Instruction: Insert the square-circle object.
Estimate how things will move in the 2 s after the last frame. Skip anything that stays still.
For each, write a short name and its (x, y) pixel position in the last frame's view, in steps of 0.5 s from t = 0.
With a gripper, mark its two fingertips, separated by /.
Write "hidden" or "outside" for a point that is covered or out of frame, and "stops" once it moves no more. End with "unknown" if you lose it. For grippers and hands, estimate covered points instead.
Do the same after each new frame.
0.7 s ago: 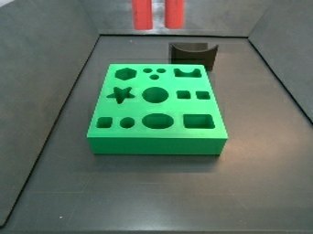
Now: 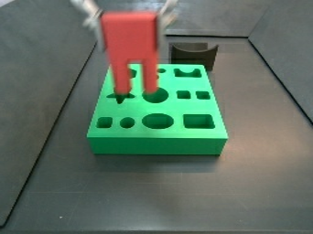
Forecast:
red two-pronged square-circle block: (131, 47) (119, 77) (109, 95) (107, 99) (110, 105)
robot gripper: (102, 50)/(160, 48) (94, 79)/(145, 78) (86, 97)/(134, 97) (84, 101)/(131, 102) (89, 107)/(133, 109)

